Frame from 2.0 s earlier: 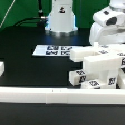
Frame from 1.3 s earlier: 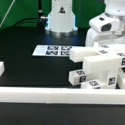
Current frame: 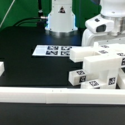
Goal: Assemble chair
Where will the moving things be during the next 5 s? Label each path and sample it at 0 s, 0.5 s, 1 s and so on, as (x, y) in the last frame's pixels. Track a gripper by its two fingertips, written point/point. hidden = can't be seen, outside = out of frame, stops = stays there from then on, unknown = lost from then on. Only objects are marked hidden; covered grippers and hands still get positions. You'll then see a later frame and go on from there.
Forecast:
white tagged cube nut: hidden hidden (109, 39) (109, 35) (119, 36) (117, 37) (118, 42) (117, 42) (116, 41) (115, 42) (114, 44)
gripper: (105, 59)/(112, 58) (104, 50)/(112, 49) (104, 34)/(112, 33) (104, 35)/(113, 34) (114, 36)/(124, 35) (111, 38)/(121, 37) (111, 43)/(122, 41) (107, 46)/(118, 44) (109, 46)/(120, 44) (107, 44)/(117, 42) (106, 45)/(116, 43)

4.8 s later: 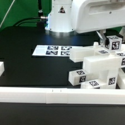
white tagged cube nut: (114, 43) (114, 45) (113, 47) (112, 47) (112, 47) (112, 47) (112, 47) (112, 47) (111, 47) (110, 48) (108, 48)
gripper: (107, 44)/(117, 42) (107, 46)/(117, 44) (107, 48)/(117, 46) (106, 48)/(116, 46) (106, 48)/(116, 46) (105, 47)/(117, 46) (106, 47)/(118, 47) (107, 46)/(119, 48) (104, 45)/(120, 49) (101, 44)/outside (99, 47)/outside

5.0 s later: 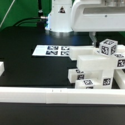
white tagged cube nut: (108, 48) (108, 48) (110, 47) (110, 47) (109, 48) (108, 49) (104, 49) (104, 49) stops
white chair assembly: (100, 66) (100, 66) (100, 66) (100, 66) (99, 67) (99, 67) (98, 67) (97, 68) (97, 69) stops
gripper: (99, 47)/outside (99, 50)/(123, 45) (103, 50)/(118, 45) (106, 49)/(115, 46) (103, 49)/(114, 48) (103, 48)/(115, 48) (99, 48)/(110, 50) (101, 48)/(110, 51) (99, 49)/(107, 52) (95, 48)/(114, 53) (92, 50)/(119, 51)

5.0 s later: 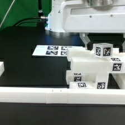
white tagged cube nut: (104, 50) (104, 50) (104, 50) (103, 50) (103, 50) (104, 51) (105, 51) (106, 52) stops
gripper: (92, 50)/(119, 51) (90, 52)/(119, 50) (91, 53)/(117, 49) (98, 52)/(110, 51) (97, 52)/(109, 52) (97, 52)/(108, 53) (100, 51)/(108, 53) (98, 51)/(111, 55) (95, 51)/(118, 54) (92, 52)/(121, 53) (94, 55)/(122, 53)

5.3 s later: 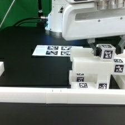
white tagged cube nut: (106, 52) (107, 51) (106, 52) (106, 52) (107, 53) (107, 53) (107, 53) (108, 53) (108, 53) (109, 52) (108, 52)
gripper: (97, 55)/(118, 53) (101, 55)/(113, 54) (100, 55)/(112, 55) (101, 55)/(111, 56) (103, 54)/(110, 57) (96, 53)/(116, 57) (92, 54)/(120, 55) (92, 52)/(120, 49) (97, 54)/(119, 49) (102, 54)/(115, 51) (102, 53)/(112, 52)

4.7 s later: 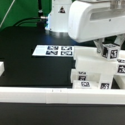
white tagged cube nut: (111, 52) (107, 53) (107, 53) (106, 53) (111, 53) (113, 53) hidden hidden hidden hidden hidden
white chair assembly: (101, 69) (100, 70) (100, 70) (100, 70) (102, 69) (107, 68) (113, 67) (112, 67) stops
gripper: (104, 54)/(113, 51) (101, 53)/(113, 53) (102, 53)/(114, 54) (103, 53)/(113, 55) (109, 52)/(118, 55) (103, 51)/(124, 57) (97, 53)/(124, 55) (88, 50)/(117, 52) (82, 52)/(110, 53) (84, 42)/(112, 42) (80, 43)/(107, 43)

